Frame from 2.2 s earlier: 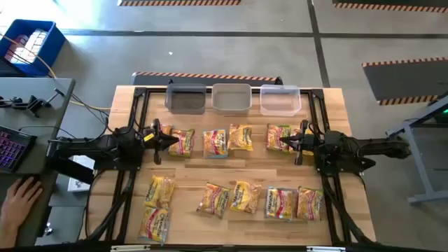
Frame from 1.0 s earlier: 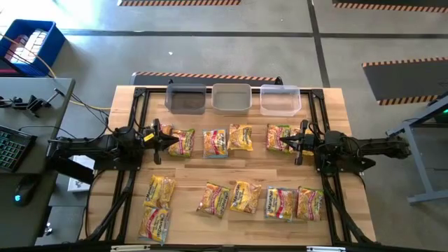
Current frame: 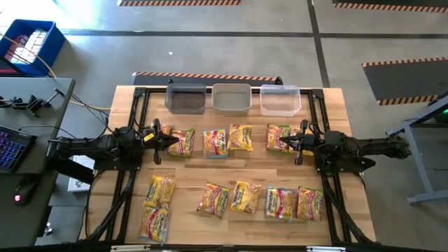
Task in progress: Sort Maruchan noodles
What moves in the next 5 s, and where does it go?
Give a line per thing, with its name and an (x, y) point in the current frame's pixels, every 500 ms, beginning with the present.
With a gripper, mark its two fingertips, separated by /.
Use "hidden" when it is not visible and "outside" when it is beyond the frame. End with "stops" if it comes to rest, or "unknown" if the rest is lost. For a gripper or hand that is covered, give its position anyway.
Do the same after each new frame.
robot's right gripper: (280, 139)/(280, 139) (283, 133)/(283, 133) (288, 123)/(288, 123) (274, 124)/(275, 121) (251, 134)/(256, 130) (242, 141)/(250, 142) (238, 140)/(246, 141) (238, 141)/(241, 140) (243, 139)/(243, 139) (253, 128)/(253, 128) (245, 136)/(253, 132)

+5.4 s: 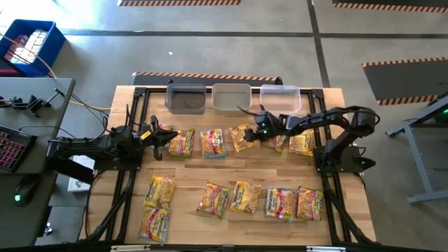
yellow noodle packet: (244, 137) (242, 137) (240, 139) (239, 139) (239, 139) (238, 139) (237, 138) (233, 136) (246, 121) (271, 97) (290, 90)
robot's right gripper: (243, 139)/(251, 138) (246, 139)/(249, 139) (243, 137)/(243, 137) (249, 128)/(250, 128) (242, 144)/(250, 143) (243, 147)/(252, 149) (240, 144)/(248, 147) (245, 139)/(245, 139) (241, 128)/(241, 128) (279, 101)/(279, 101) (298, 95)/(298, 95)

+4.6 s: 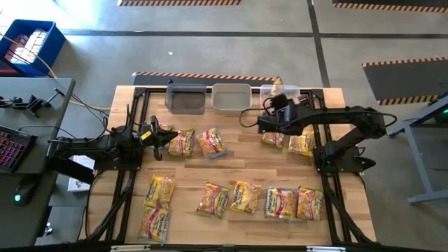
yellow noodle packet: (277, 92) (293, 90) (293, 90) (290, 92) (288, 94) (286, 96) (286, 98) (288, 99) (288, 99) (291, 98) (298, 97)
robot's right gripper: (286, 98)/(286, 98) (298, 96)/(298, 96) (297, 95)/(297, 95) (294, 98)/(294, 98) (288, 105)/(294, 103) (284, 99)/(292, 97) (284, 96)/(294, 95) (280, 100)/(290, 98) (283, 100)/(286, 99) (292, 95)/(292, 95) (297, 94)/(297, 94)

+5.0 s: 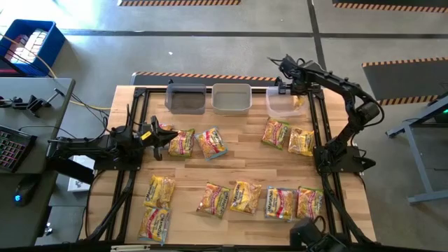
robot's right gripper: (297, 94)/(297, 94) (297, 92)/(297, 92) (295, 93)/(296, 93) (292, 96)/(295, 96) (294, 96)/(301, 95) (301, 97)/(307, 95) (293, 93)/(298, 92) (271, 101)/(272, 101) (264, 99)/(264, 99) (263, 93)/(263, 93) (277, 90)/(277, 90)

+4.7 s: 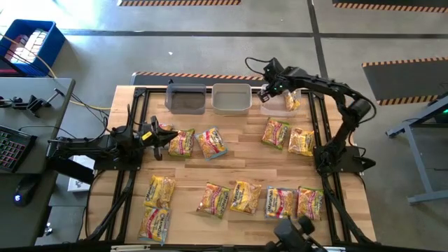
green-edged noodle packet: (181, 143) (181, 143) (181, 143) (181, 143) (181, 143) (182, 146) (184, 146) (189, 140) (194, 134) (200, 130) (199, 130)
robot's left gripper: (178, 133)/(178, 134) (179, 135)/(179, 136) (182, 136)/(183, 137) (182, 131)/(184, 134) (186, 128)/(189, 134) (189, 133)/(191, 139) (187, 141)/(187, 142) (186, 135)/(186, 135) (191, 128)/(191, 128) (196, 124)/(196, 124) (196, 122)/(196, 122)
robot's right gripper: (270, 92)/(270, 92) (267, 87)/(267, 87) (254, 95)/(254, 95) (251, 103)/(251, 103) (250, 104)/(250, 104) (250, 104)/(250, 104) (250, 104)/(250, 104) (248, 109)/(248, 109) (240, 122)/(242, 116) (219, 132)/(221, 124) (201, 130)/(202, 123)

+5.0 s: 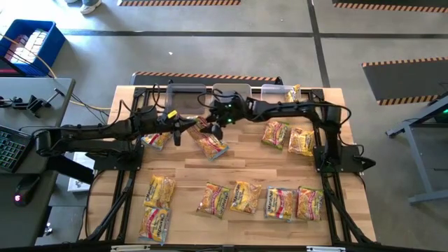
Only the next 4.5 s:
green-edged noodle packet: (199, 130) (197, 130) (198, 124) (219, 95) (239, 85) (245, 91) (246, 96) stops
robot's left gripper: (196, 122)/(196, 122) (196, 121)/(196, 121) (194, 117)/(195, 120) (186, 117)/(187, 120) (188, 137)/(188, 137) (188, 147)/(188, 147) stops
robot's right gripper: (201, 130)/(202, 123) (197, 130)/(197, 125) (198, 125)/(198, 123) (217, 91)/(219, 89) (241, 79)/(243, 79) (246, 88)/(249, 88) (244, 92)/(247, 92) (243, 92)/(248, 91) (241, 88)/(248, 88) (242, 81)/(246, 79)

